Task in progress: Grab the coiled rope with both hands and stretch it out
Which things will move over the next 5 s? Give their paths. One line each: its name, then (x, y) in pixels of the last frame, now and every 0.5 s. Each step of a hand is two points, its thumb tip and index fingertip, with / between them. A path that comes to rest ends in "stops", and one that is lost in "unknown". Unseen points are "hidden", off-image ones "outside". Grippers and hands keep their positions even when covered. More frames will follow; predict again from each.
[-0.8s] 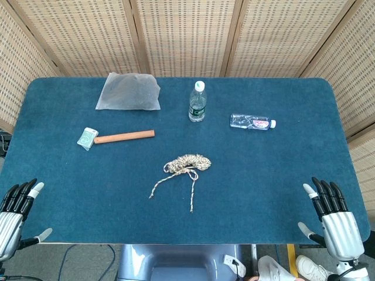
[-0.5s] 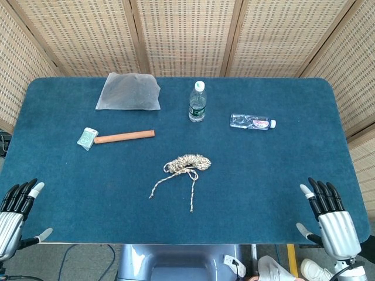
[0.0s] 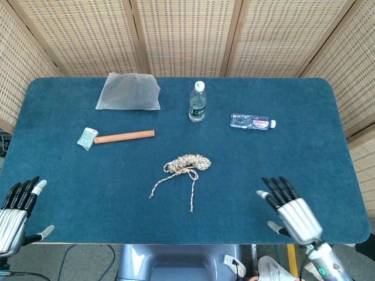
left robot hand: (53, 227)/(45, 181) (59, 221)/(53, 176) (59, 220)/(54, 176) (60, 220)/(55, 176) (60, 220)/(55, 176) (60, 220)/(55, 176) (60, 220)/(55, 176) (65, 217)/(64, 173) (87, 205)/(98, 170) (128, 190)/(139, 180) (152, 191)/(156, 186)
right robot hand: (269, 223)/(258, 192) (212, 220)/(194, 205) (195, 212)/(183, 204) (185, 207)/(177, 203) (183, 205)/(177, 202) (181, 203)/(177, 201) (180, 203)/(176, 201) (184, 199)/(180, 198) (192, 196)/(188, 194) (195, 193)/(192, 191) (198, 190)/(195, 187)

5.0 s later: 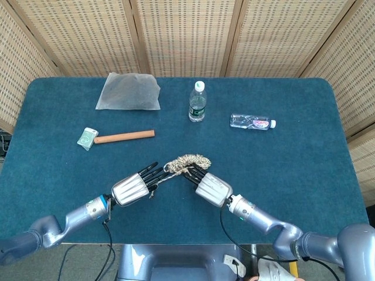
left robot hand: (152, 191)/(156, 186) (156, 190)/(161, 190) (156, 191)/(161, 191) (157, 191)/(162, 193) (157, 190)/(162, 192) (151, 186)/(155, 186) (133, 176)/(137, 175) (113, 165)/(116, 164) (95, 160)/(99, 157) (90, 160)/(94, 156) (83, 166)/(99, 142)
right robot hand: (198, 190)/(195, 187) (201, 187)/(198, 185) (202, 186)/(199, 184) (204, 186)/(201, 184) (205, 186)/(202, 184) (208, 185)/(205, 183) (218, 179)/(215, 177) (238, 171)/(235, 169) (257, 166)/(255, 163) (261, 166)/(259, 163) (264, 166)/(253, 152)

